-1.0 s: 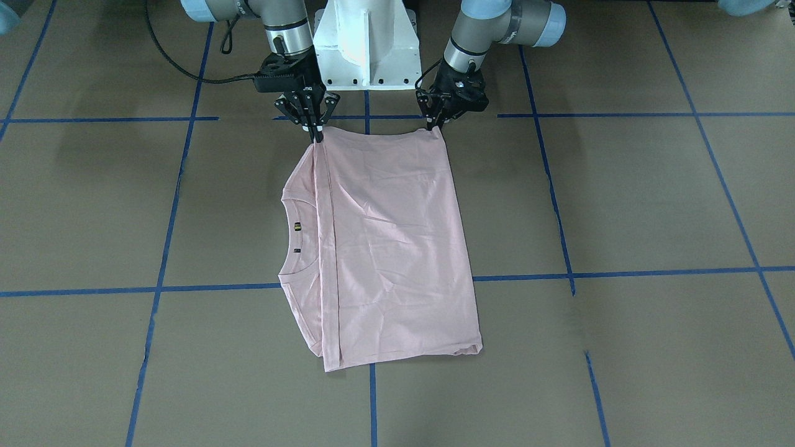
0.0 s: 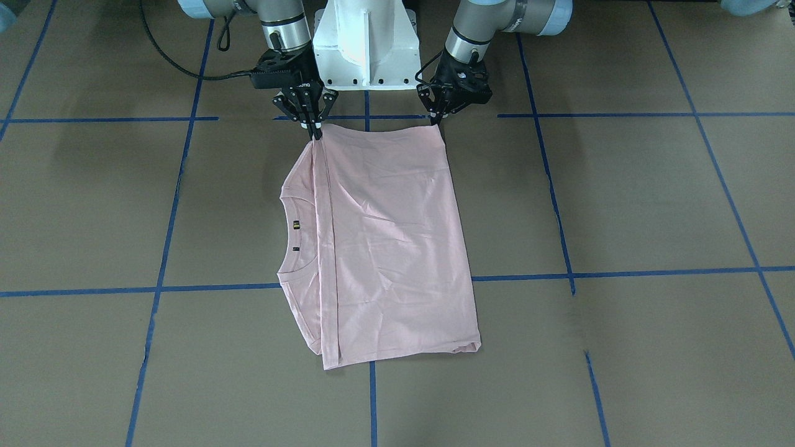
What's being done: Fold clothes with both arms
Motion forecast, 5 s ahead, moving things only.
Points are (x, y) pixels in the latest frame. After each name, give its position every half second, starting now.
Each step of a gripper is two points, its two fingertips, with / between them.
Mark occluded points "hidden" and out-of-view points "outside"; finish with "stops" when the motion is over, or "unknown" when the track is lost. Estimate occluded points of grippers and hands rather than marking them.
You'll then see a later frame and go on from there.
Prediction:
pink T-shirt: (380, 248) (380, 248) (380, 248) (380, 248) (380, 248) (380, 248) (377, 237) (367, 195) (361, 174) (364, 193) (365, 206)
robot's left gripper: (434, 126)/(433, 125) (441, 128)/(431, 128) (450, 132)/(428, 131) (446, 127)/(421, 124) (449, 135)/(424, 133) (442, 139)/(423, 138) (431, 135)/(430, 135) (423, 96)/(423, 96) (416, 57)/(416, 57) (425, 118)/(424, 118) (432, 194)/(431, 194)
robot's right gripper: (319, 139)/(316, 139) (319, 138)/(317, 138) (319, 138)/(317, 138) (319, 138)/(317, 138) (318, 139)/(316, 139) (318, 139)/(316, 139) (319, 138)/(317, 138) (314, 107)/(312, 107) (308, 67)/(305, 67) (314, 123)/(311, 123) (309, 189)/(306, 189)

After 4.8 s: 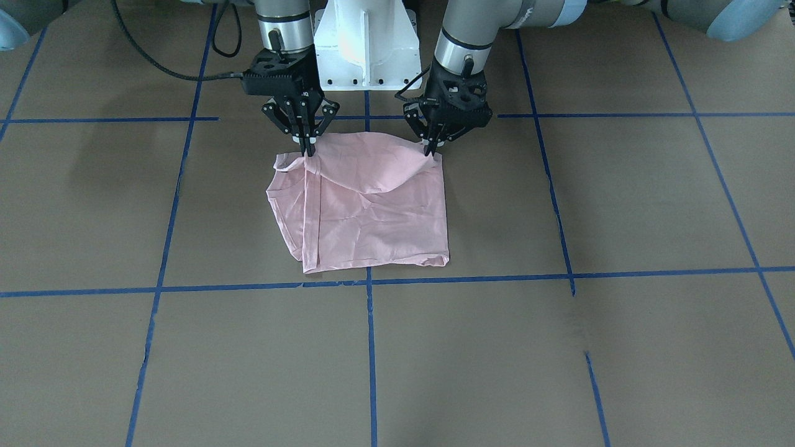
robot's left gripper: (428, 155)/(428, 155) (463, 257)/(443, 255) (508, 275)/(459, 265) (540, 241)/(489, 225) (692, 222)/(628, 201) outside/(792, 185) outside outside outside outside outside
robot's right gripper: (311, 155)/(308, 154) (311, 253)/(298, 252) (297, 293)/(248, 293) (250, 280)/(196, 284) (82, 265)/(15, 280) outside outside outside outside stops

